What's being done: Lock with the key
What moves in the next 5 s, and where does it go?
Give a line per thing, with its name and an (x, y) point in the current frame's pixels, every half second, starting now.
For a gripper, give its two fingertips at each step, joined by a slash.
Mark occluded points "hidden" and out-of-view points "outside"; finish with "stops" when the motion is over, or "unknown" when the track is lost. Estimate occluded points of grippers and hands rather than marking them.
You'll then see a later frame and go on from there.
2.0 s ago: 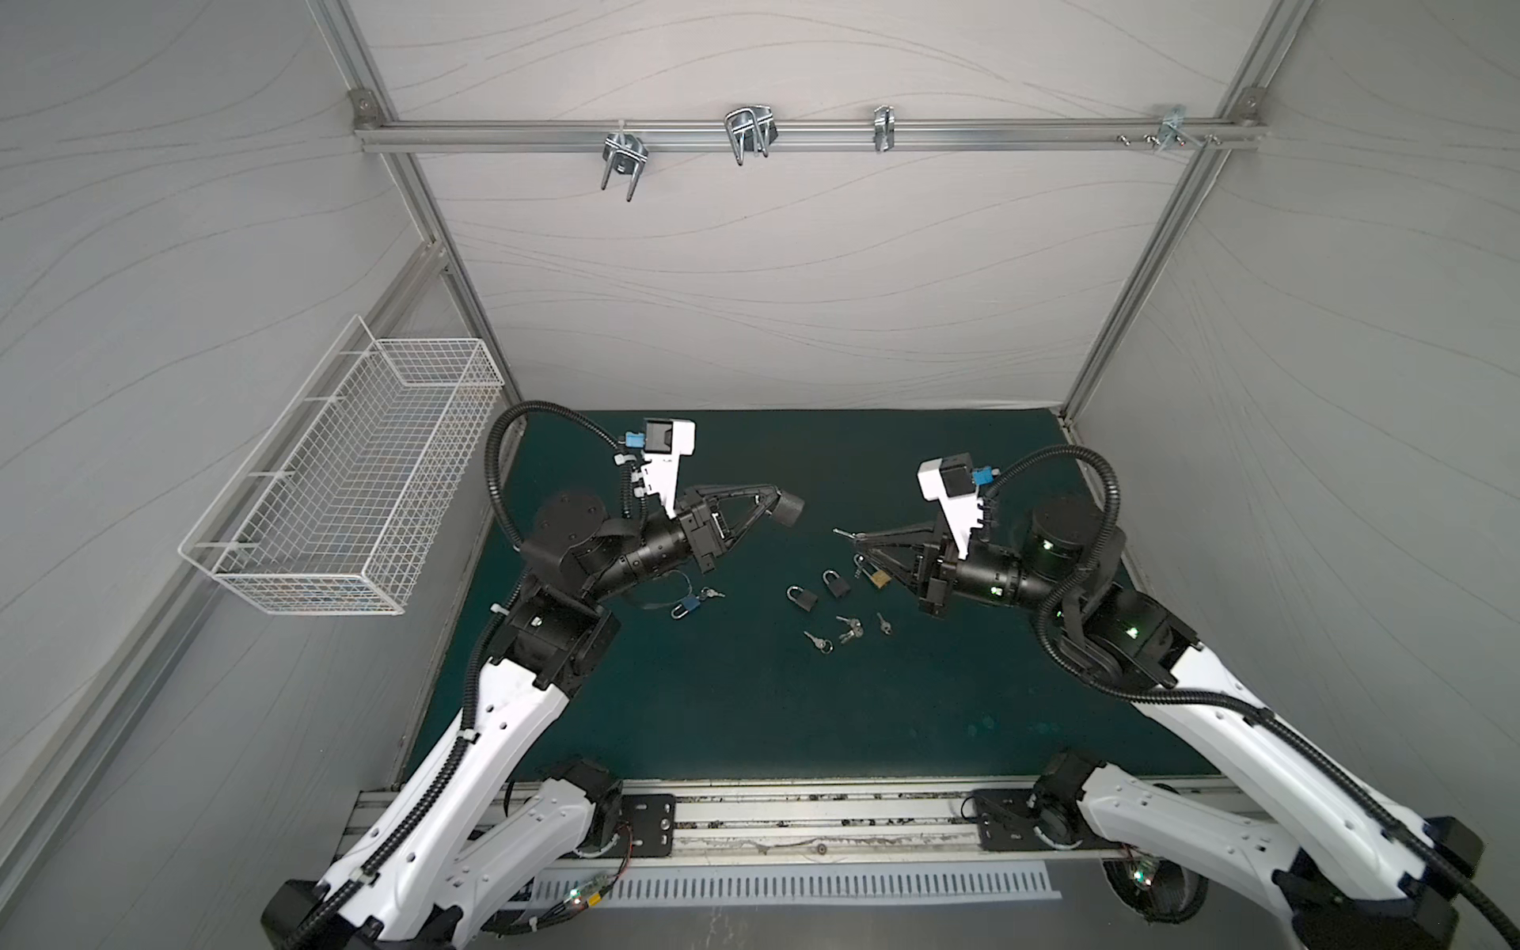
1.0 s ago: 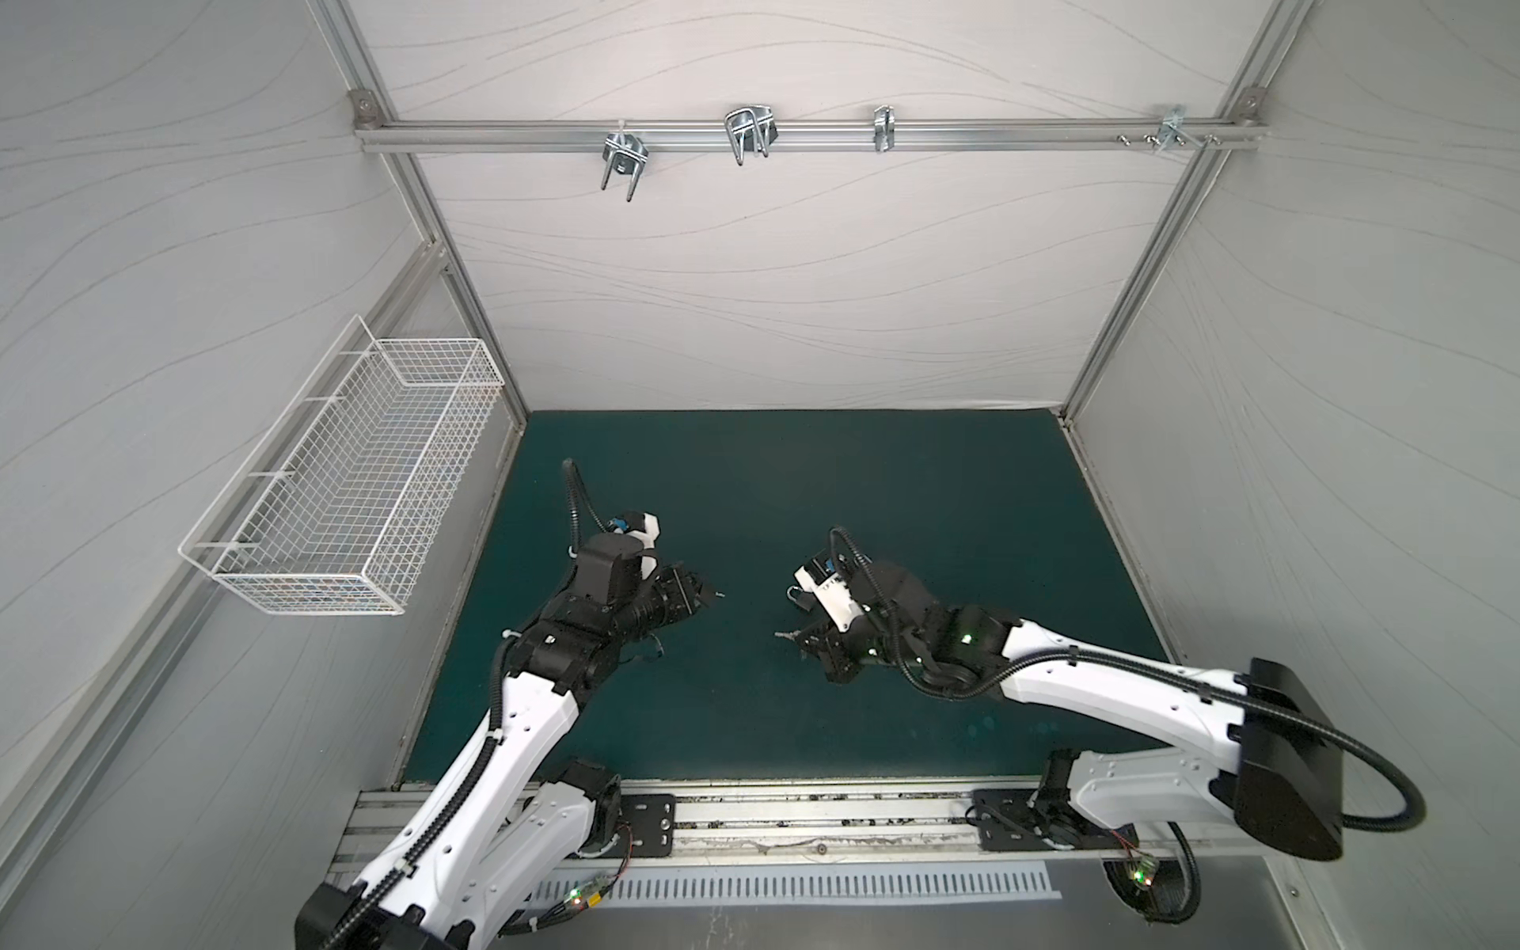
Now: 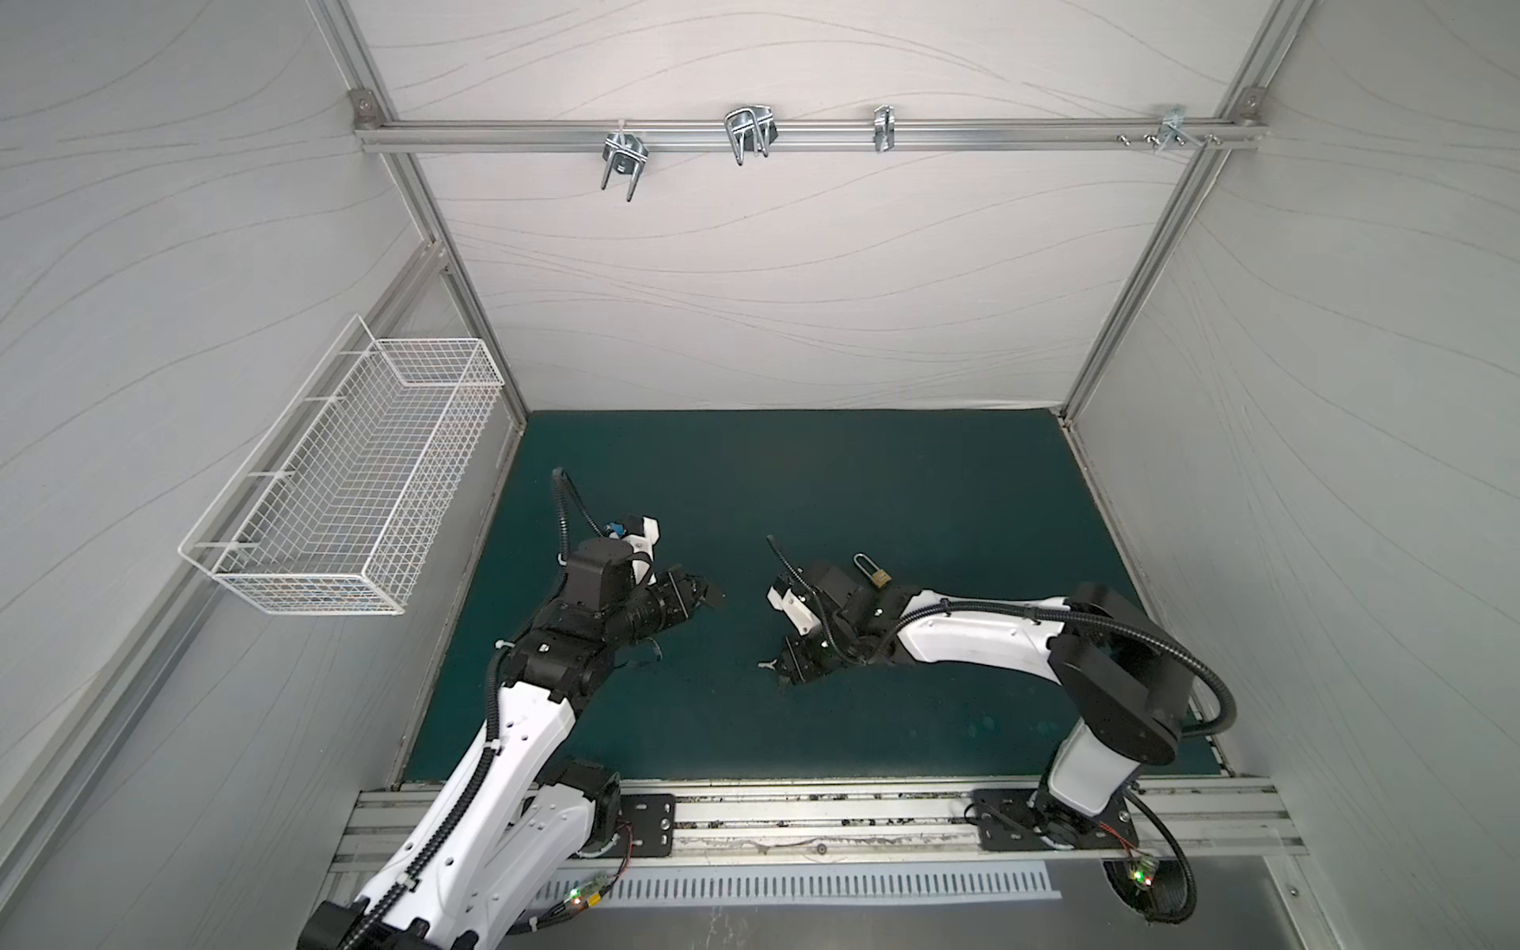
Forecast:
black padlock: (705, 596) (705, 594) (711, 594) (735, 591) (798, 589) (803, 584) (803, 582) (803, 582) (805, 582) (826, 590) (789, 608)
left gripper: (705, 587)/(703, 596) (705, 584)/(703, 594) (711, 583)/(709, 592) (733, 578)/(730, 588) (794, 572)/(791, 581) (801, 568)/(798, 577) (802, 568)/(800, 577) (803, 568)/(800, 577) (806, 562)/(802, 589) (765, 547)/(759, 584) (705, 587)/(705, 616)
right gripper: (772, 663)/(774, 670) (774, 636)/(784, 651) (784, 621)/(796, 643) (802, 608)/(817, 635) (831, 612)/(848, 637) (801, 618)/(814, 641) (792, 592)/(803, 611) (795, 583)/(800, 598) (799, 582)/(804, 594) (824, 590)/(827, 602) (789, 610)/(794, 620)

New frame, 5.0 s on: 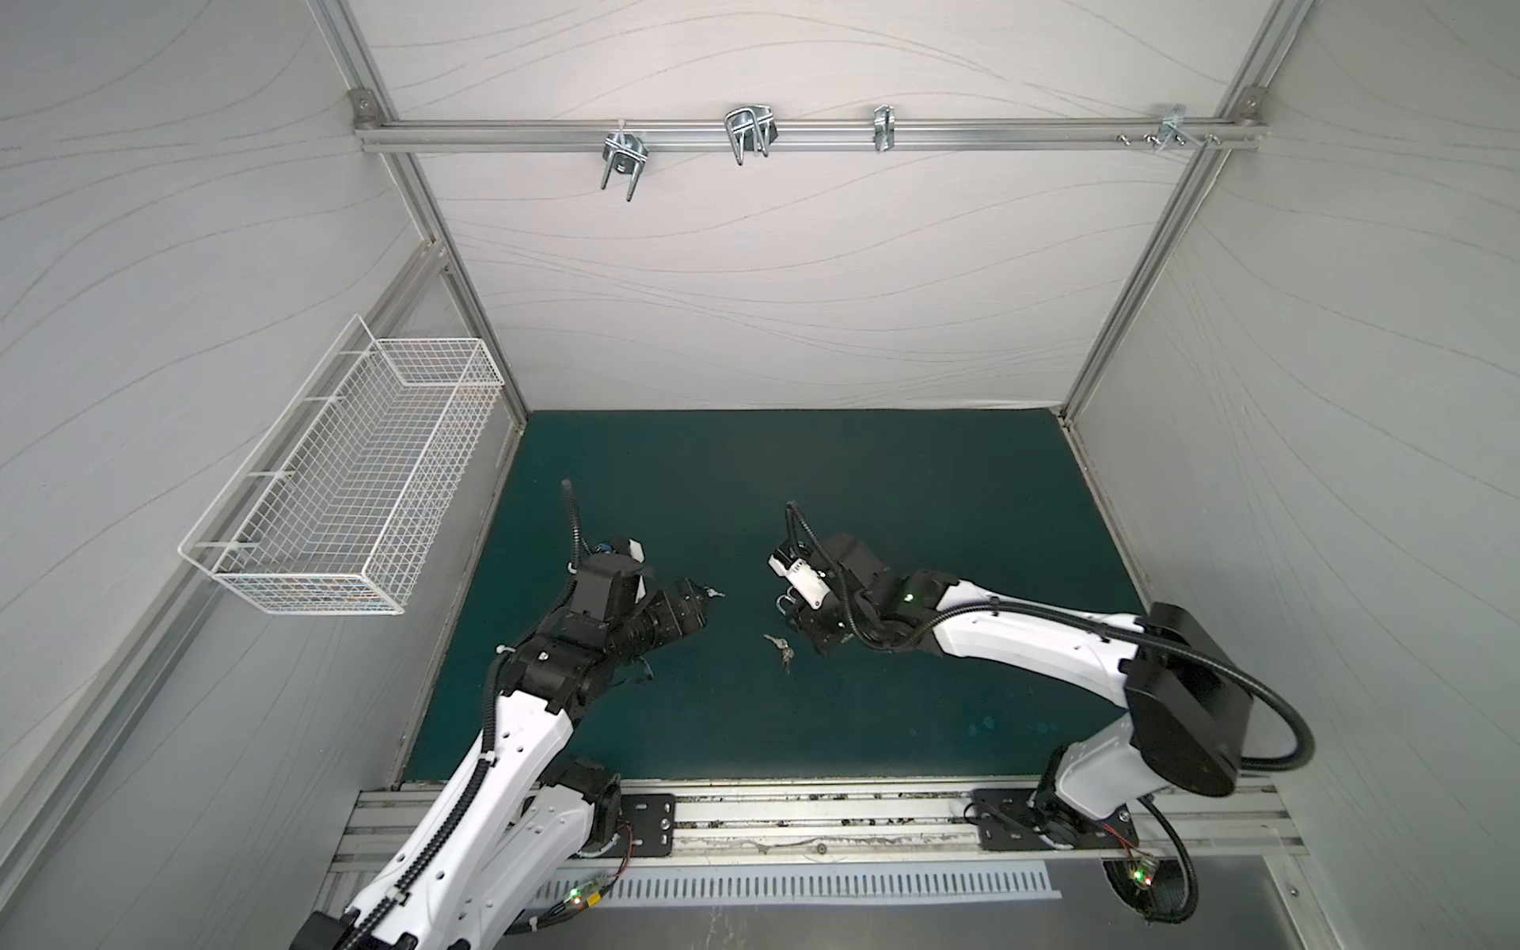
small silver keys: (713, 594) (713, 594) (713, 594) (713, 594) (713, 594) (713, 594) (713, 594) (710, 598) (701, 621) (701, 625) hidden
left gripper: (705, 587)/(705, 615) (693, 594)/(693, 622) (697, 594)/(697, 620) (697, 591)/(697, 618) (691, 585)/(691, 611) (698, 575)/(691, 602) (707, 570)/(684, 585) (719, 590)/(686, 600) (715, 609)/(680, 614) (695, 547)/(694, 570) (620, 549)/(624, 572)
right gripper: (791, 610)/(796, 620) (765, 608)/(774, 617) (763, 608)/(774, 616) (761, 606)/(774, 616) (756, 599)/(774, 617) (797, 616)/(812, 640) (840, 620)/(857, 641) (854, 615)/(869, 637) (855, 615)/(869, 636) (795, 624)/(813, 648) (684, 620)/(707, 646)

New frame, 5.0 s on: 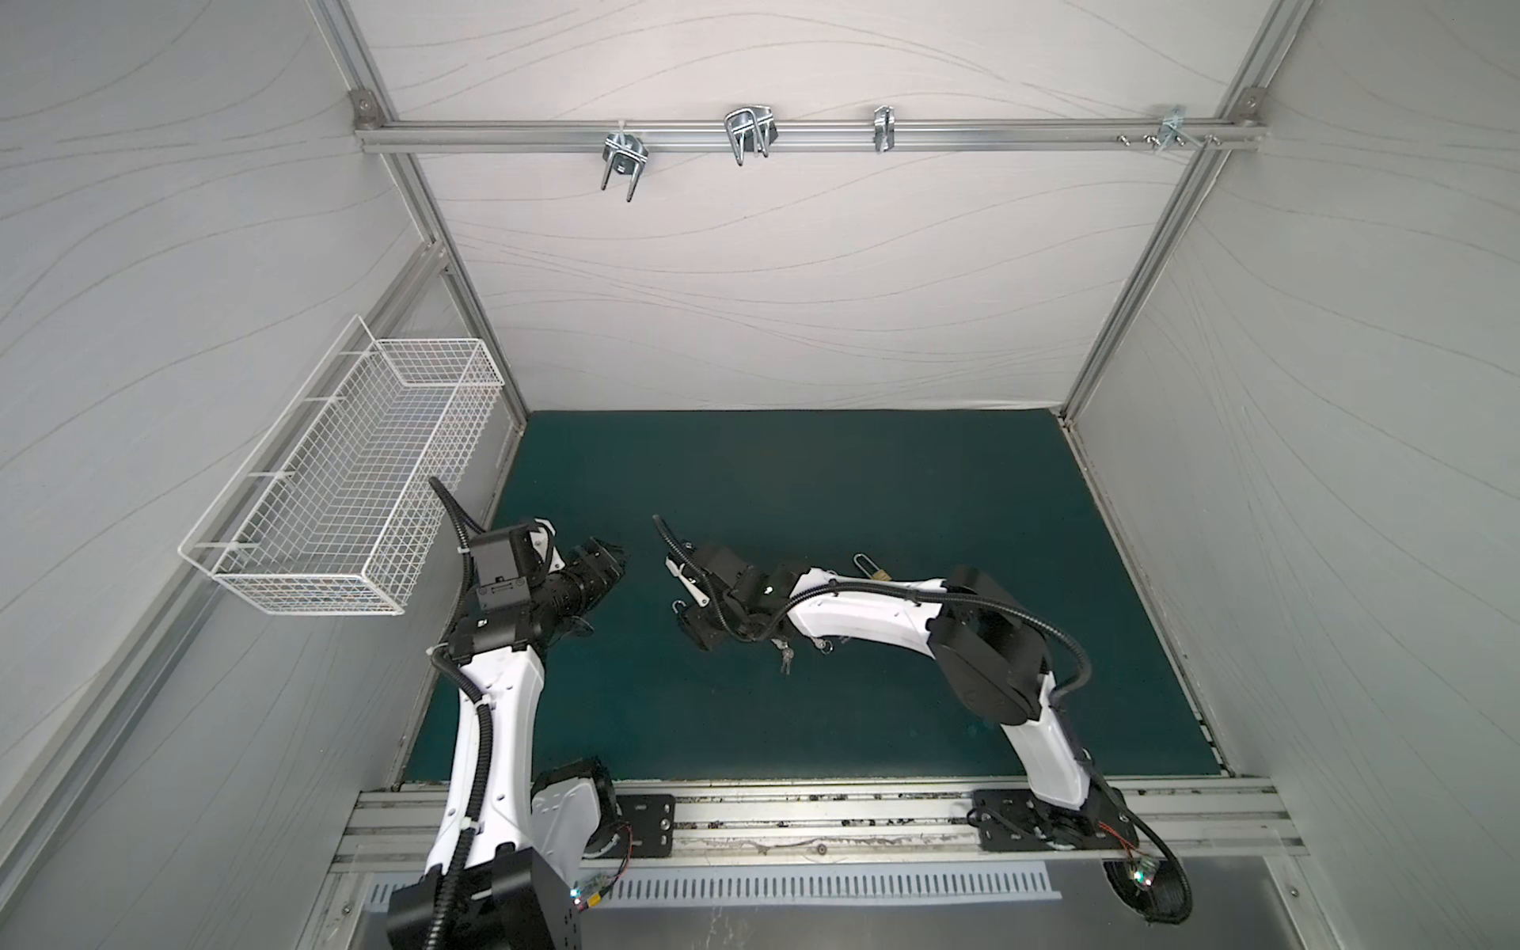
blue padlock: (684, 613) hidden hidden (703, 632) (753, 597) (802, 563) (812, 556) (808, 552) (807, 532) (819, 494) (829, 477)
small silver keys: hidden hidden hidden hidden hidden hidden hidden (831, 568) (831, 549) (846, 511) (855, 489)
left gripper: (615, 549)/(620, 572) (617, 551)/(622, 575) (620, 551)/(625, 575) (629, 546)/(632, 568) (708, 542)/(707, 562) (787, 538)/(783, 557) (803, 544)/(803, 551) (803, 538)/(803, 545) (807, 508)/(805, 515) (815, 470)/(812, 475) (822, 451)/(819, 456)
right gripper: (677, 620)/(701, 646) (667, 615)/(691, 636) (677, 615)/(689, 629) (698, 629)/(708, 641) (751, 595)/(757, 607) (804, 560)/(807, 572) (815, 553)/(817, 565) (823, 549)/(819, 575) (850, 549)/(843, 570) (855, 465)/(846, 513) (841, 465)/(836, 496)

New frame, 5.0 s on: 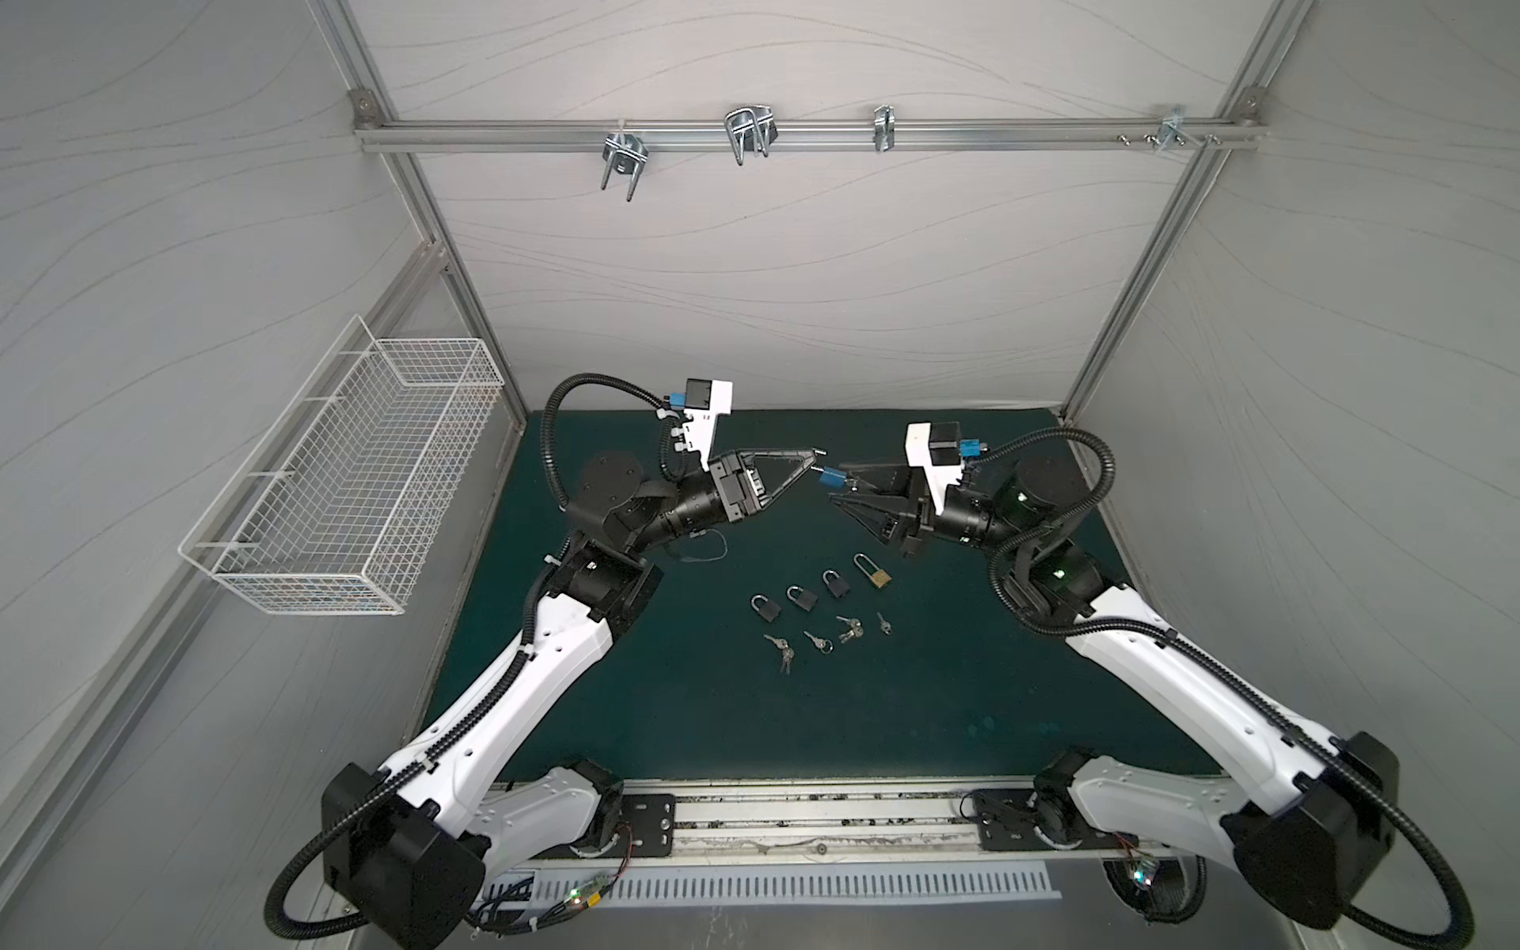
blue padlock: (829, 477) (831, 475) (832, 475) (834, 475) (834, 478) (835, 481) (834, 502) stops
left gripper: (822, 451)/(819, 456) (824, 449)/(822, 454) (825, 449)/(823, 454) (829, 451)/(827, 456) (828, 453)/(826, 460) (813, 462)/(813, 471) (815, 475)/(820, 487) (821, 482)/(827, 498) (824, 484)/(829, 503) stops
right gripper: (841, 465)/(836, 496) (838, 470)/(836, 487) (839, 470)/(836, 487) (840, 468)/(836, 487) (839, 471)/(837, 488) (844, 477)/(841, 492) (841, 497)/(840, 511) (838, 506)/(838, 520) (838, 506)/(838, 520) (841, 499)/(841, 513) (843, 494)/(843, 511)

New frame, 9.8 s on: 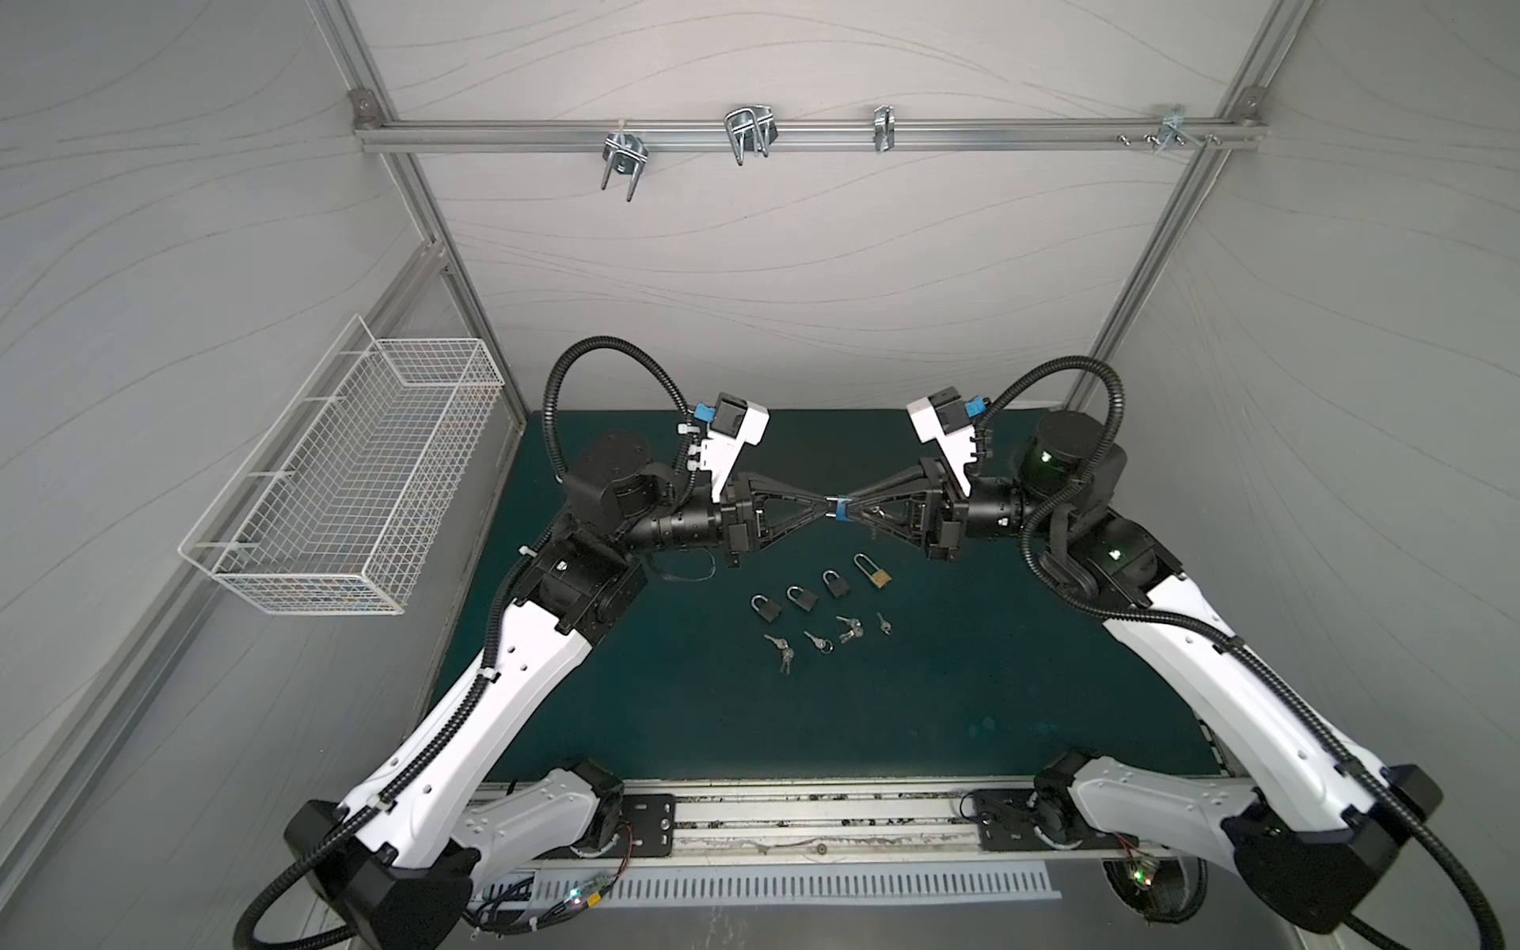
blue padlock: (841, 508) (822, 489) (824, 494) (824, 501) (822, 499) (760, 524) (710, 544) hidden hidden hidden hidden
small silver keys: hidden (850, 494) (850, 501) (850, 506) (857, 508) (811, 578) (766, 648) (734, 701) (748, 677) stops
left gripper: (834, 501)/(834, 508) (810, 484)/(810, 494) (812, 489)/(812, 496) (812, 494)/(812, 501) (810, 492)/(810, 499) (753, 519)/(752, 528) (702, 554)/(700, 563) (679, 603)/(679, 613) stops
right gripper: (846, 499)/(846, 513) (855, 489)/(855, 520) (848, 487)/(848, 506) (848, 494)/(848, 501) (857, 496)/(857, 503) (814, 570)/(815, 577) (770, 642)/(772, 649) (736, 689)/(739, 696) (748, 667)/(753, 674) stops

